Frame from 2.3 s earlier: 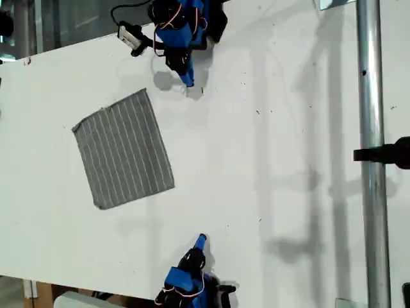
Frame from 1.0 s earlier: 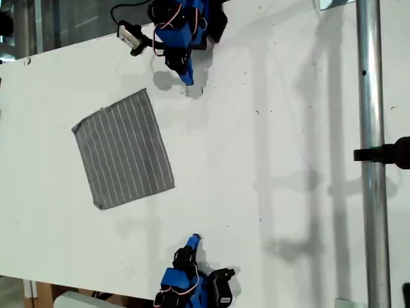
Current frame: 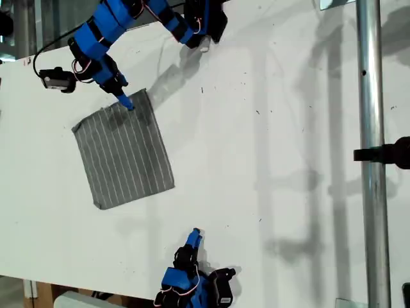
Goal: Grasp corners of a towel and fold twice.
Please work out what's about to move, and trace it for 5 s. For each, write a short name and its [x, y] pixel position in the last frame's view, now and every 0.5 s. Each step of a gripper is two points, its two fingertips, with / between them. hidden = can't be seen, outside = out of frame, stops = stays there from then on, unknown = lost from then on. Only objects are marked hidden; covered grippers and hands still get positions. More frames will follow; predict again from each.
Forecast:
robot's left gripper: [198, 235]/[198, 231] [195, 237]/[194, 233] [177, 237]/[176, 232] [153, 211]/[155, 201] [147, 186]/[152, 173] [160, 184]/[165, 172] [163, 182]/[169, 169] [168, 183]/[173, 170] [164, 188]/[165, 183] [168, 195]/[170, 188] [150, 194]/[154, 180]
robot's right gripper: [127, 87]/[122, 68] [139, 93]/[135, 77] [139, 97]/[139, 97] [140, 98]/[140, 98] [140, 99]/[140, 98] [140, 99]/[140, 98] [144, 104]/[144, 104] [147, 109]/[147, 109] stops

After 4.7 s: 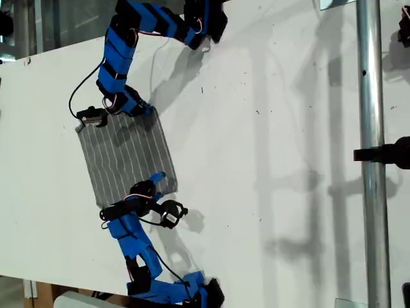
gray striped towel: [126, 158] [126, 158] [126, 158] [127, 160] [144, 158] [171, 160] [171, 160] [158, 163] [151, 163] [148, 164] [148, 164]
robot's left gripper: [161, 195]/[164, 181] [151, 191]/[155, 177] [165, 194]/[169, 182] [167, 193]/[167, 193] [175, 196]/[175, 195] [206, 211]/[206, 211] [202, 212]/[202, 212] [154, 209]/[154, 209] [130, 210]/[130, 210] [155, 210]/[155, 209] [155, 217]/[155, 214]
robot's right gripper: [148, 110]/[148, 110] [148, 110]/[148, 110] [148, 110]/[148, 110] [147, 110]/[147, 109] [159, 106]/[159, 106] [189, 102]/[189, 102] [182, 107]/[182, 107] [138, 119]/[138, 119] [110, 117]/[110, 117] [141, 120]/[141, 120] [147, 118]/[146, 114]

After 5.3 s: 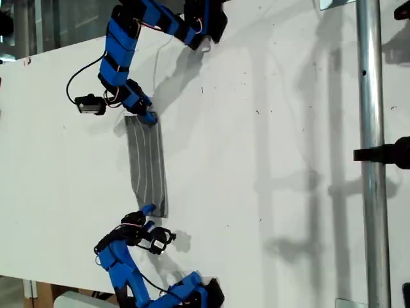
gray striped towel: [147, 164] [149, 163] [149, 163] [149, 161] [154, 141] [164, 120] stops
robot's left gripper: [151, 222]/[153, 211] [157, 234]/[157, 225] [176, 238]/[176, 238] [180, 237]/[180, 237] [181, 237]/[181, 237] [183, 235]/[183, 235] [184, 234]/[184, 234] [184, 233]/[184, 233] [192, 231]/[192, 231] [206, 238]/[206, 238] [208, 238]/[208, 238]
robot's right gripper: [148, 107]/[146, 95] [140, 80]/[141, 62] [141, 96]/[143, 76] [142, 126]/[144, 111] [147, 105]/[147, 105] [149, 81]/[149, 80] [152, 122]/[152, 120] [120, 123]/[124, 111] [163, 86]/[163, 86] [180, 80]/[181, 78] [186, 81]/[187, 78]

